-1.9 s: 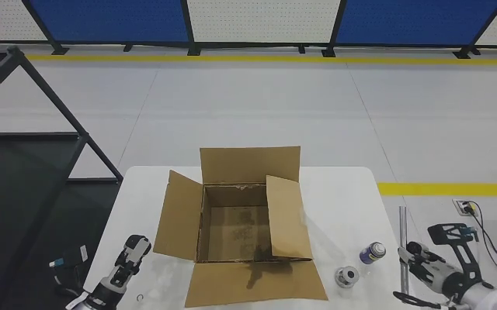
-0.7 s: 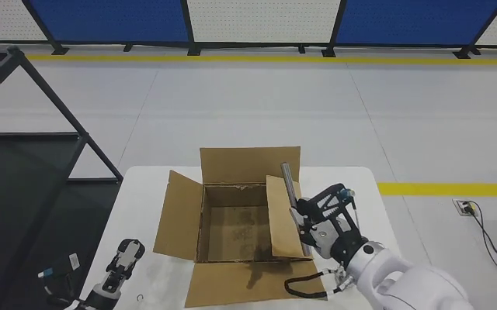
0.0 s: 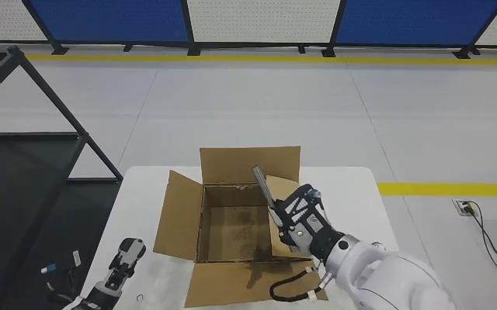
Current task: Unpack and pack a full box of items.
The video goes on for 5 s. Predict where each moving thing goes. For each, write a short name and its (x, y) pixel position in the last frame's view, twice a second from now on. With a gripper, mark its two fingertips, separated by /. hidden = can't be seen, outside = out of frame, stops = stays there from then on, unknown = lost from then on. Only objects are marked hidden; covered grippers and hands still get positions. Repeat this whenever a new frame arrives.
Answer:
metal rod: (274, 206) (236, 199) (242, 217) hidden hidden hidden hidden hidden hidden hidden (250, 235)
robot's left gripper: (136, 241)/(139, 243) (123, 245)/(125, 245) (120, 243)/(120, 244) (120, 243)/(120, 244) (120, 243)/(120, 244) (120, 243)/(120, 244) (120, 243)/(120, 244) (120, 243)/(120, 244) (120, 243)/(120, 244) (124, 243)/(127, 243) (142, 248)/(150, 251)
robot's right gripper: (271, 208)/(272, 207) (232, 197)/(233, 196) (236, 213)/(237, 212) (239, 217)/(239, 216) (243, 221)/(244, 221) (246, 226)/(247, 225) (244, 233)/(251, 224) (238, 230)/(248, 219) (230, 223)/(244, 208) (218, 218)/(236, 198) (245, 227)/(283, 193)

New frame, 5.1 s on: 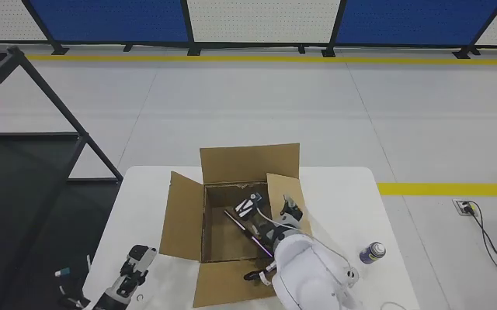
cardboard box: (248, 222) (256, 224) (259, 226) (259, 226) (259, 222) (256, 220) (256, 216) (253, 217) (250, 219) stops
metal rod: (250, 235) (255, 236) (256, 236) (257, 237) (252, 233) (248, 232) (256, 221) (257, 218) (257, 216) (254, 221) (252, 226)
robot's left gripper: (144, 248)/(153, 251) (152, 247)/(163, 250) (168, 253)/(181, 261) (183, 255)/(191, 259) (176, 251)/(176, 252) (166, 244)/(166, 245) (159, 239)/(159, 239) (157, 238)/(157, 238) (155, 236)/(155, 236) stops
robot's right gripper: (252, 229)/(292, 195) (278, 224)/(324, 200) (286, 223)/(336, 202) (286, 221)/(335, 198) (294, 216)/(346, 197) (300, 213)/(355, 197) (305, 209)/(360, 195) (313, 208)/(372, 198) (323, 207)/(384, 202) (330, 210)/(388, 207) (327, 217)/(379, 213)

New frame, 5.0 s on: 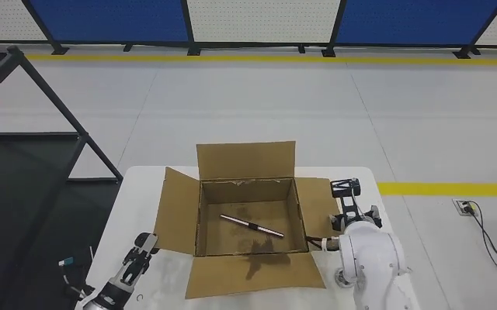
flanged metal bushing: (346, 277) (346, 277) (346, 277) (346, 277) (346, 277) (346, 277) (346, 277) (346, 277) (350, 268) (359, 245) (340, 209)
robot's left gripper: (154, 233)/(154, 233) (147, 235)/(154, 233) (144, 239)/(153, 237) stops
robot's right gripper: (327, 217)/(379, 213) (327, 209)/(382, 208) (337, 215)/(393, 216) (369, 248)/(426, 254) (362, 248)/(410, 254) (366, 256)/(414, 255) (349, 293)/(391, 273) (335, 288)/(371, 269) (342, 274)/(352, 269) (362, 260)/(373, 255) (336, 205)/(349, 200)

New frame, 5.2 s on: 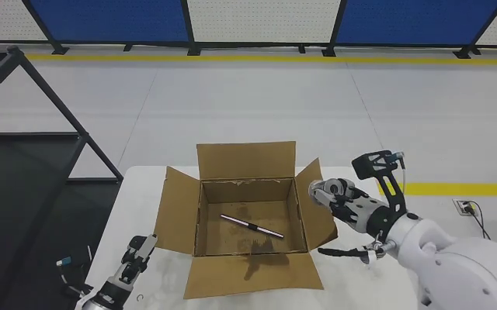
flanged metal bushing: (325, 191) (310, 192) (257, 197) (255, 208) (256, 211) stops
robot's right gripper: (318, 191)/(330, 188) (303, 198)/(314, 194) (246, 203)/(256, 195) (248, 212)/(256, 206) (249, 212)/(258, 207) (245, 214)/(262, 205) (236, 212)/(266, 196) (232, 211)/(268, 190) (244, 214)/(287, 185) (320, 215)/(374, 204) (360, 254)/(406, 259)

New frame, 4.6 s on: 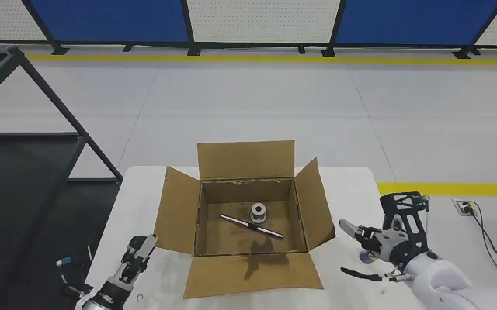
blue spray can: (372, 253) (372, 253) (373, 250) (374, 238) (353, 196) (272, 197) (240, 216) (239, 224) stops
robot's right gripper: (337, 223)/(388, 217) (358, 256)/(403, 262) (354, 248)/(395, 256) (373, 236)/(385, 239) (350, 189)/(366, 186) (250, 197)/(262, 187) (232, 224)/(241, 215) (229, 226)/(237, 218) (222, 232)/(243, 212) (213, 226)/(247, 197) (226, 221)/(269, 188)

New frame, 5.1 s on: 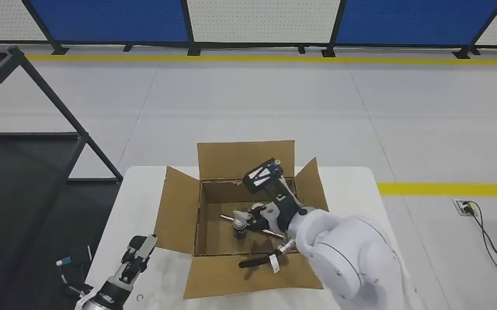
robot's left gripper: (144, 239)/(153, 237) (144, 239)/(153, 237) (136, 231)/(146, 226) (132, 227)/(144, 217) (119, 229)/(122, 217) (124, 234)/(141, 216) (152, 229)/(179, 218) (181, 229)/(219, 226) (184, 232)/(224, 229) stops
robot's right gripper: (232, 216)/(278, 184) (265, 199)/(316, 177) (304, 185)/(345, 184) (277, 207)/(311, 195) (259, 208)/(293, 194) (244, 206)/(274, 199) (236, 208)/(266, 203) (237, 216)/(265, 208) (236, 222)/(264, 213) stops

